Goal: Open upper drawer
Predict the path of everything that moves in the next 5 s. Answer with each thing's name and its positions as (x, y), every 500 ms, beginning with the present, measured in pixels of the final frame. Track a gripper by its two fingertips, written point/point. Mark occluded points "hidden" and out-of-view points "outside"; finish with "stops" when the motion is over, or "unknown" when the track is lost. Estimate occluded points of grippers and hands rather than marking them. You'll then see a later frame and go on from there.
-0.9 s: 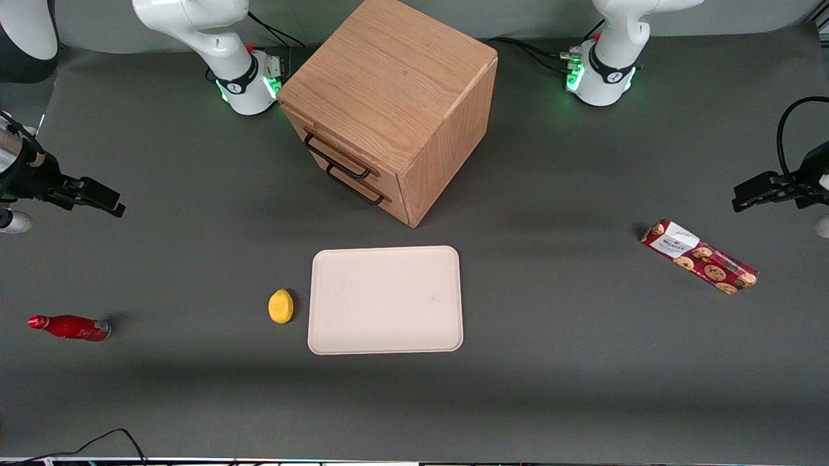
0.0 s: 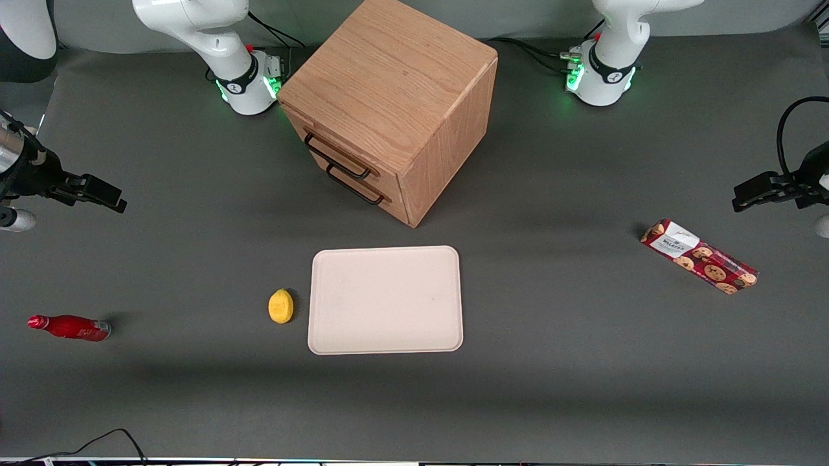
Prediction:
wooden upper drawer: (385, 104) (385, 104) (385, 104) (385, 104) (385, 104) (385, 104) (385, 104) (385, 104) (385, 104) (379, 111) (372, 120)
gripper: (77, 201)/(122, 208) (102, 202)/(149, 204) (189, 176)/(237, 166) (266, 149)/(311, 129) (282, 153)/(323, 127) (284, 171)/(317, 140) (295, 183)/(325, 154) (302, 182)/(330, 154) (305, 184)/(332, 156) (308, 186)/(335, 158) (311, 194)/(337, 166)

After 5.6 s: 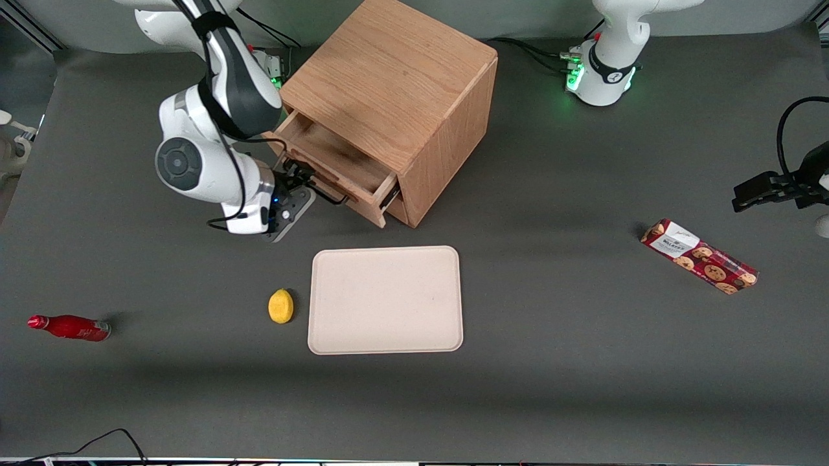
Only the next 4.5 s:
wooden upper drawer: (364, 129) (349, 149) (338, 162) (324, 180) (315, 190) stops
gripper: (287, 212)/(312, 183) (265, 233)/(291, 204) (256, 252)/(283, 222) (236, 268)/(262, 237) (223, 280)/(249, 248) (194, 270)/(230, 241) (183, 180)/(229, 171) (177, 149)/(219, 143) (137, 171)/(180, 170) (117, 214)/(163, 216)

